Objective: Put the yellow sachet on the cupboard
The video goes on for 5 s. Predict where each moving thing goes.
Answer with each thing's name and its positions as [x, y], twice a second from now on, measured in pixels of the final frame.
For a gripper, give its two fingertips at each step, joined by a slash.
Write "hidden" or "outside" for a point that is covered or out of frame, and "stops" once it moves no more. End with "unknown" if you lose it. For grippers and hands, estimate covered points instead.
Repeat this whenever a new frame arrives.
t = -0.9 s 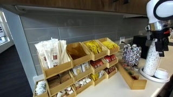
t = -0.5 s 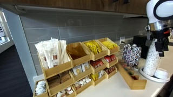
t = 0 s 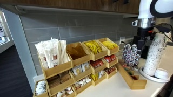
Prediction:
gripper: [143, 49]/[140, 54] [124, 45]/[120, 49] [120, 44]/[116, 48] [109, 47]/[103, 48] [102, 48]/[95, 49] [99, 49]/[93, 49] [97, 50]/[93, 50] [96, 50]/[95, 50] [100, 50]/[94, 50] [97, 50]/[94, 50] [96, 49]/[95, 49]

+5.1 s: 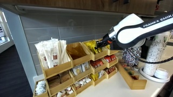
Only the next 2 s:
yellow sachet: [96, 48] [99, 46] [109, 50] [118, 66] [113, 89]
gripper: [96, 48]/[96, 48] [98, 41]/[98, 41] [108, 48]/[108, 48] [116, 63]/[116, 64] [116, 71]/[114, 72]

